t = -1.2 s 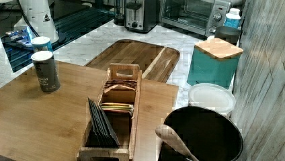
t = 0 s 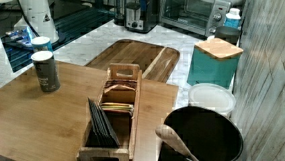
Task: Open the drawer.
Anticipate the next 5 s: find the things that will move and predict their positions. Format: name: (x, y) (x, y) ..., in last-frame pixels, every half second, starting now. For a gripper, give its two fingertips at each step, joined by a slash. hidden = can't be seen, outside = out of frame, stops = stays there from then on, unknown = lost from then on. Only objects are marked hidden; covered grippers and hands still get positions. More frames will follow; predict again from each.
wooden drawer: hidden hidden hidden hidden hidden hidden hidden hidden (111, 94) (119, 79) (122, 74)
black robot gripper: (119, 22)/(143, 20) (114, 37)/(137, 31) (109, 51)/(130, 43) (113, 60)/(131, 51) (123, 64)/(137, 56) (122, 79)/(132, 71) (120, 79)/(132, 71) (119, 76)/(133, 68) (121, 70)/(136, 64) (130, 60)/(142, 56) (133, 55)/(144, 52)

